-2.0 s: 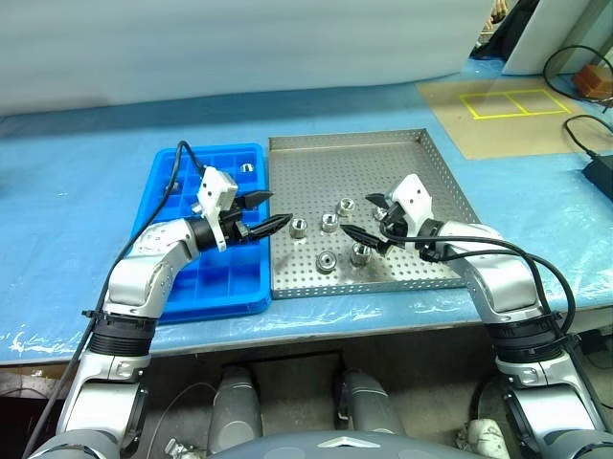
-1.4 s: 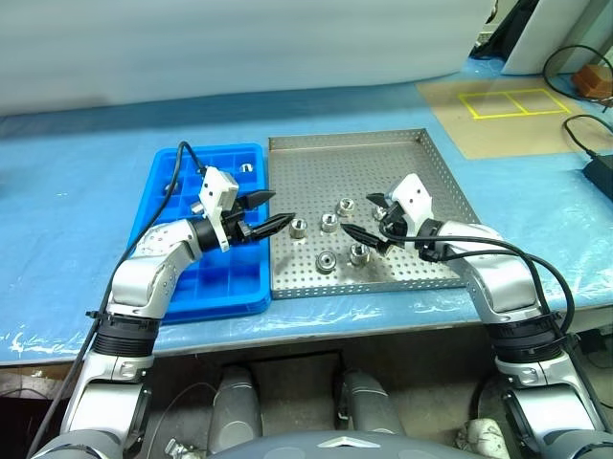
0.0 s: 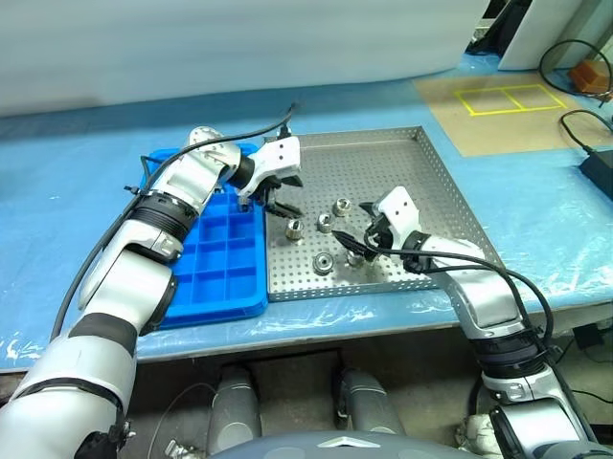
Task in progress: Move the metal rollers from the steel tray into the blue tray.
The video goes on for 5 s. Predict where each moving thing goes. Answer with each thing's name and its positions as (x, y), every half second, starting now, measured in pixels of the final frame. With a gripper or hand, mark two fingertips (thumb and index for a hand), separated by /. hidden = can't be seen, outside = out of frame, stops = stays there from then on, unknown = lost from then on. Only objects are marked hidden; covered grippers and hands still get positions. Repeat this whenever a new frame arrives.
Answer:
metal roller: (294, 229) (293, 228) (294, 225) (297, 231) (282, 226) (236, 202) (183, 208) (182, 211) hidden hidden (157, 233)
metal roller: (323, 263) (322, 263) (323, 263) (322, 263) (322, 261) (324, 256) (341, 261) (347, 265) (343, 265) (334, 263) (324, 262)
metal roller: (355, 256) (354, 256) (354, 256) (354, 256) (355, 256) (359, 255) (379, 263) (383, 265) (378, 263) (369, 259) (358, 255)
left gripper: (304, 214)/(303, 186) (290, 245)/(296, 218) (292, 242)/(299, 219) (298, 240)/(304, 228) (283, 235)/(288, 223) (241, 209)/(238, 196) (190, 215)/(183, 203) (190, 218)/(182, 207) (225, 226)/(218, 213) (278, 237)/(274, 218) (328, 257)/(327, 234)
right gripper: (331, 231)/(359, 205) (336, 235)/(365, 210) (338, 236)/(368, 212) (337, 235)/(367, 212) (319, 231)/(346, 204) (278, 224)/(295, 189) (245, 235)/(254, 195) (248, 241)/(256, 201) (270, 234)/(284, 198) (304, 222)/(325, 191) (335, 215)/(362, 187)

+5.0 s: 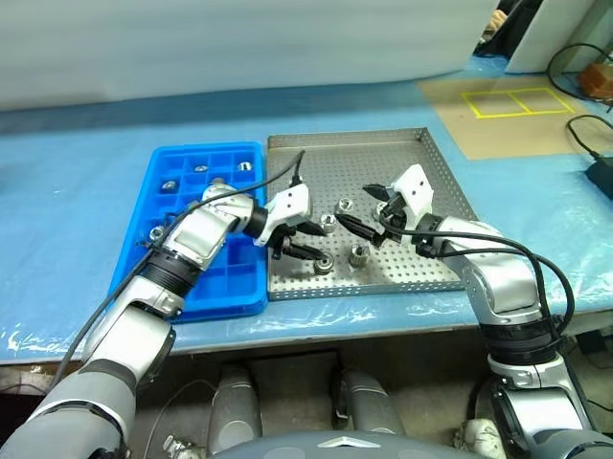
metal roller: (157, 233) (157, 233) (154, 235) (156, 234) hidden hidden (189, 217) (187, 218) (184, 219) hidden (151, 235)
metal roller: (324, 262) (321, 262) (320, 260) (309, 244) (267, 220) (204, 231) (167, 251) (169, 260) (170, 270) (166, 274) hidden
metal roller: (358, 255) (355, 254) (354, 254) (353, 254) (355, 255) (369, 259) (381, 262) (380, 261) (378, 259) (365, 256) (353, 252)
left gripper: (328, 257)/(327, 234) (327, 268)/(332, 247) (325, 272)/(330, 251) (316, 256)/(319, 235) (280, 230)/(275, 209) (219, 237)/(208, 218) (191, 246)/(174, 228) (208, 237)/(189, 216) (224, 228)/(204, 205) (284, 217)/(270, 193) (329, 222)/(317, 199)
right gripper: (335, 215)/(362, 187) (347, 221)/(377, 195) (347, 220)/(378, 195) (339, 221)/(368, 193) (308, 224)/(329, 191) (267, 237)/(277, 197) (261, 245)/(268, 204) (273, 239)/(283, 200) (286, 233)/(299, 196) (337, 223)/(361, 193) (355, 229)/(384, 202)

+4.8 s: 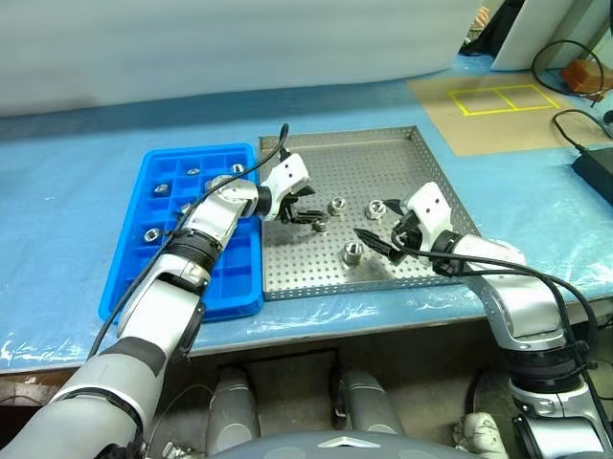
metal roller: (151, 235) (151, 235) hidden hidden hidden hidden (180, 220) hidden (161, 229) (159, 231) (157, 233)
metal roller: hidden (145, 292) (142, 292) (139, 292) (140, 290) hidden hidden (162, 273) hidden hidden hidden
metal roller: (319, 224) (321, 221) (293, 215) (266, 210) (235, 202) (209, 223) (191, 244) (197, 250) hidden hidden hidden
metal roller: (352, 252) (353, 252) (353, 253) (353, 254) (358, 254) (368, 257) (376, 260) (378, 259) (365, 255) (360, 254) (357, 254)
left gripper: (328, 216)/(315, 192) (331, 230)/(320, 208) (305, 225)/(294, 205) (279, 219)/(269, 201) (249, 211)/(237, 194) (224, 231)/(209, 217) (207, 250)/(190, 239) (235, 229)/(214, 209) (303, 250)/(287, 226) (323, 256)/(310, 233) (321, 255)/(307, 230)
right gripper: (353, 229)/(382, 201) (357, 229)/(388, 203) (340, 225)/(368, 197) (323, 222)/(348, 192) (292, 218)/(312, 183) (267, 232)/(279, 193) (251, 244)/(258, 202) (273, 238)/(282, 199) (318, 250)/(332, 213) (336, 261)/(355, 230) (342, 257)/(354, 239)

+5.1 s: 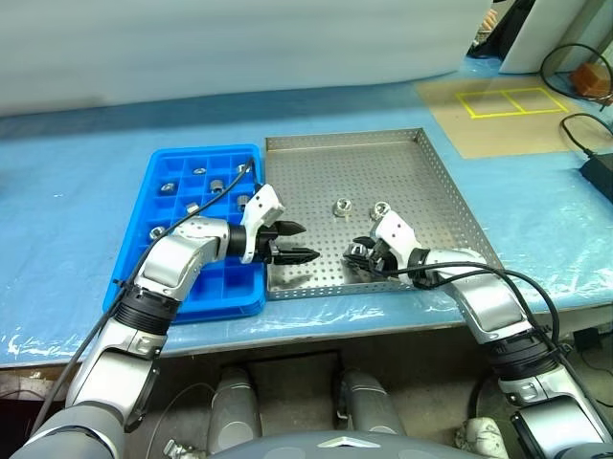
metal roller: (156, 233) hidden hidden hidden (180, 222) hidden hidden hidden hidden hidden (183, 219)
metal roller: hidden hidden hidden hidden (158, 273) (150, 278) (146, 281) (146, 281) (147, 280) (154, 276) (162, 271)
metal roller: hidden (175, 260) (183, 256) (190, 251) (196, 248) (188, 251) (183, 252) (183, 252) (184, 252) (192, 249) (200, 245)
metal roller: (356, 254) (348, 240) (316, 243) (283, 247) (254, 251) (250, 252) (248, 250) (245, 248) (247, 247) (254, 247) (262, 245)
metal roller: (342, 208) (338, 207) hidden hidden hidden hidden (349, 208) (347, 207) (332, 207) (273, 211) (223, 218)
metal roller: (380, 210) hidden hidden hidden (403, 216) hidden hidden hidden hidden hidden (407, 219)
left gripper: (320, 254)/(306, 229) (292, 229)/(277, 205) (266, 224)/(247, 201) (240, 219)/(218, 196) (225, 212)/(202, 192) (251, 210)/(230, 189) (266, 211)/(246, 189) (264, 215)/(244, 194) (255, 216)/(235, 195) (211, 220)/(186, 199) (175, 227)/(147, 206)
right gripper: (343, 255)/(352, 240) (332, 244)/(342, 228) (301, 247)/(310, 223) (269, 249)/(278, 219) (247, 246)/(257, 211) (303, 219)/(321, 193) (334, 202)/(358, 181) (325, 212)/(345, 192) (317, 211)/(328, 197) (258, 217)/(265, 200) (207, 227)/(212, 205)

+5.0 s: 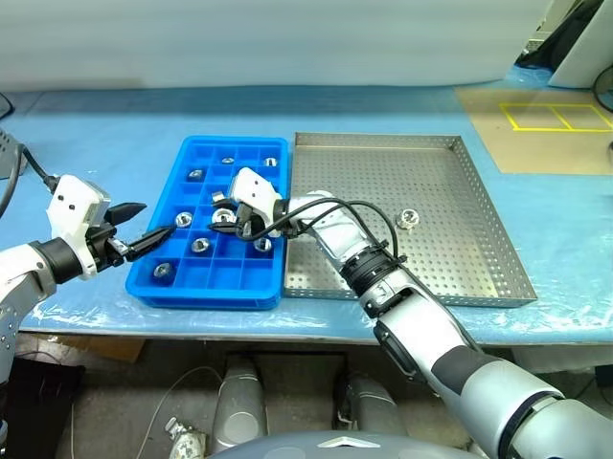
metal roller: (183, 219) (182, 220) (184, 219) (175, 223) (166, 228) stops
metal roller: (223, 218) (231, 219) (236, 224) hidden hidden hidden hidden hidden hidden hidden hidden
metal roller: (407, 219) (406, 218) (407, 219) (396, 216) (385, 213) (372, 208) (350, 199) (325, 189) (302, 178) (280, 168) (283, 168)
left gripper: (175, 227)/(147, 206) (190, 225)/(163, 203) (206, 224)/(180, 203) (239, 230)/(217, 208) (271, 236)/(254, 214) (283, 240)/(266, 217) (278, 241)/(261, 218) (276, 240)/(259, 218) (274, 235)/(257, 214) (272, 234)/(254, 214) (265, 231)/(245, 212)
right gripper: (207, 227)/(212, 205) (214, 226)/(227, 200) (230, 219)/(250, 192) (291, 213)/(314, 189) (352, 206)/(378, 187) (373, 205)/(397, 188) (362, 211)/(380, 198) (329, 191)/(344, 179) (305, 181)/(318, 169) (312, 175)/(322, 164) (308, 172)/(319, 160)

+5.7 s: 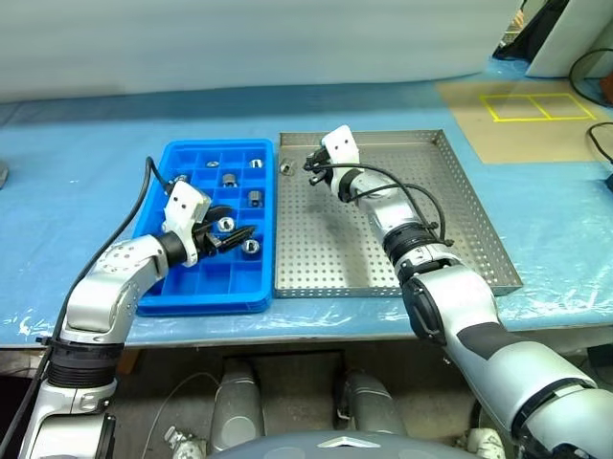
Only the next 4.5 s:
metal roller: (287, 167) (292, 167) (290, 167) (285, 168) (281, 168) (276, 169) (276, 169) (277, 169) (295, 191) (322, 223)
left gripper: (255, 228)/(233, 208) (263, 223)/(240, 205) (268, 225)/(244, 203) (269, 229)/(247, 201) (272, 232)/(252, 202) (274, 235)/(258, 204) (274, 239)/(258, 208) stops
right gripper: (304, 166)/(314, 154) (301, 163)/(317, 149) (314, 184)/(334, 164) (340, 226)/(356, 199) (342, 226)/(361, 201) (345, 227)/(366, 202) (340, 231)/(359, 205) stops
human hand: outside outside outside outside outside outside outside (476, 285)/(466, 274) (299, 185)/(289, 180) (320, 216)/(306, 214)

